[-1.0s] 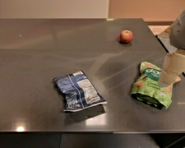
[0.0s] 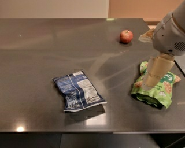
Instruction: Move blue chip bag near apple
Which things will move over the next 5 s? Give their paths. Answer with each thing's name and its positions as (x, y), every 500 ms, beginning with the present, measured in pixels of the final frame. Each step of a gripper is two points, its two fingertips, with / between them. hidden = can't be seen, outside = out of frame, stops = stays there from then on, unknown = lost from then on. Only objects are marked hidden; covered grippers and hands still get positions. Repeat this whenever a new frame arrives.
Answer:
blue chip bag: (79, 91) (79, 91) (79, 91) (79, 91) (79, 91) (79, 92) (79, 92) (77, 89) (75, 86) (80, 80) (95, 62)
robot gripper: (146, 88)/(140, 39) (128, 95)/(121, 46) (114, 100)/(108, 52) (103, 103)/(99, 58) (91, 107)/(90, 65) (85, 104)/(87, 70) (79, 101)/(84, 75) (79, 97)/(83, 80) (80, 92)/(82, 86) (84, 86)/(86, 81) (97, 69)/(100, 65)

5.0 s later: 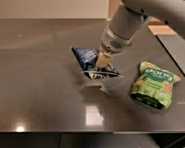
blue chip bag: (95, 62) (113, 48) (128, 39) (132, 38) (136, 36) (141, 33) (146, 31) (149, 32) (148, 36) (146, 38) (145, 40)
robot gripper: (97, 69)/(100, 65) (114, 54)/(117, 51) (129, 44)/(131, 42) (133, 43)/(135, 41) (136, 41)/(139, 39) (141, 37)/(144, 36) (145, 35)/(148, 34) (148, 36)/(151, 35) (147, 39)/(150, 38) (146, 41)/(149, 41) (144, 43)/(147, 43)

